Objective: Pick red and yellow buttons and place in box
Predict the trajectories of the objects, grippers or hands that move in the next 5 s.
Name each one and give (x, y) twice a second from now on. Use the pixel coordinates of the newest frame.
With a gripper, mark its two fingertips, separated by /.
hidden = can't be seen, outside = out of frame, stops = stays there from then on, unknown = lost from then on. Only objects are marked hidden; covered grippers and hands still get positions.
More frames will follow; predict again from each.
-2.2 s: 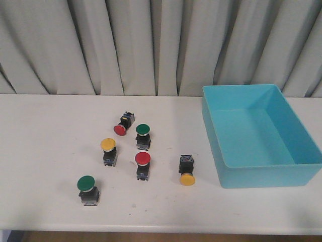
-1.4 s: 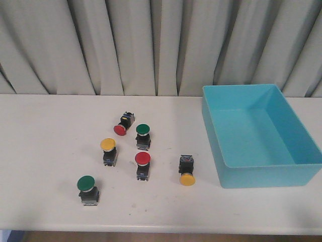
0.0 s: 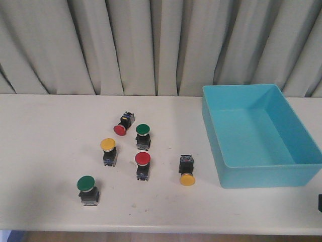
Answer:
red push button: (143, 166) (143, 166) (143, 166) (143, 166) (143, 166) (143, 166) (143, 167) (143, 150) (142, 128) (140, 137) (136, 168)
robot's left gripper: outside outside (3, 141)/(30, 159) (104, 132)/(112, 159) (141, 143)/(142, 166) (148, 153)/(146, 174) (146, 161)/(144, 179) (146, 164)/(145, 176) (143, 132)/(148, 143) (116, 125)/(124, 138) (109, 163)/(113, 182)
robot's right gripper: outside outside outside outside outside outside outside outside outside outside (313, 197)/outside

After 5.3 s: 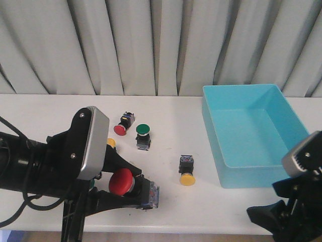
red push button: (134, 189) (136, 188) (136, 188) (136, 188) (136, 188) (140, 185) (209, 142) (233, 146) (256, 149) (259, 151) (259, 152)
robot's left gripper: (135, 177)/(134, 201) (139, 175)/(138, 200) (139, 175)/(138, 200) (139, 175)/(138, 200) (139, 174)/(138, 201) (139, 163)/(137, 206) (122, 156)/(122, 195) stops
robot's right gripper: (259, 212)/(278, 194) (186, 218)/(189, 185) (145, 210)/(148, 174) (142, 205)/(145, 178) (142, 204)/(144, 178) (145, 202)/(148, 177) (208, 155)/(219, 142) (266, 136)/(281, 135) (254, 151)/(267, 150) (254, 157)/(268, 155) (256, 140)/(273, 139)

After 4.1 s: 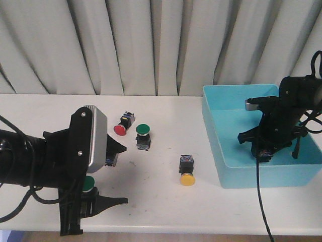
yellow push button: (109, 152) (109, 152) (109, 152) (109, 152) (109, 152) (109, 152) (109, 152) (109, 150) (108, 146) (107, 142) (91, 122)
robot's left gripper: (122, 156)/(122, 195) (122, 156)/(122, 195) (122, 156)/(122, 195) (122, 156)/(122, 195) (118, 152)/(124, 188) (86, 169)/(104, 188) (86, 148)/(108, 158) (101, 144)/(121, 153) (106, 150)/(119, 155) (107, 149)/(118, 153) (86, 115)/(98, 121)
robot's right gripper: (255, 153)/(267, 152) (254, 156)/(269, 154) (258, 131)/(275, 129) (257, 161)/(276, 153) (275, 208)/(295, 196) (274, 204)/(295, 192) (274, 202)/(294, 190) (274, 200)/(294, 188) stops

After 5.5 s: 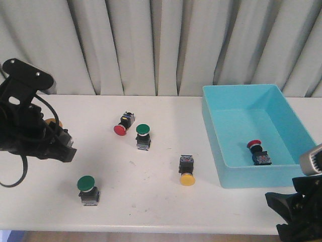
yellow push button: (57, 134) (119, 163) (132, 173) (142, 175) (145, 175) (153, 170) (185, 150) (218, 130) (244, 114) (253, 114) (248, 120)
robot's left gripper: (48, 130)/(63, 138) (116, 154)/(123, 170) (133, 163)/(133, 185) (146, 162)/(144, 186) (148, 163)/(146, 188) (148, 164)/(146, 188) (149, 159)/(145, 195) (144, 153)/(140, 195) (136, 145)/(136, 183) stops
robot's right gripper: (274, 200)/(294, 188) (274, 200)/(294, 188) (246, 211)/(263, 187) (188, 195)/(191, 158) (151, 198)/(152, 159) (148, 197)/(148, 171) (147, 193)/(148, 175) (163, 178)/(164, 160) (256, 117)/(267, 112) (248, 126)/(257, 127) (237, 134)/(245, 133)

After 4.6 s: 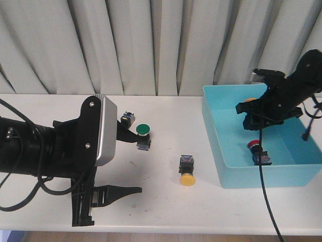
yellow push button: (254, 113) (247, 121) (239, 129) stops
robot's left gripper: (136, 145)/(136, 183) (136, 145)/(136, 183) (136, 145)/(136, 183) (136, 141)/(136, 179) (136, 145)/(136, 183) (134, 151)/(139, 182) (136, 164)/(136, 165) (136, 165)/(136, 165) (133, 158)/(133, 158) (71, 121)/(71, 121) outside
robot's right gripper: (245, 125)/(254, 126) (236, 136)/(245, 135) (236, 125)/(250, 123) (264, 91)/(279, 89) (302, 173)/(320, 169) (312, 189)/outside (320, 186)/(321, 186) (321, 194)/(321, 194) stops

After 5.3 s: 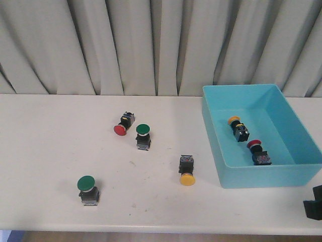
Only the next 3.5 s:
robot's right gripper: (321, 194)/(321, 194) (321, 195)/(321, 195) (321, 195)/(321, 195) outside outside outside outside outside

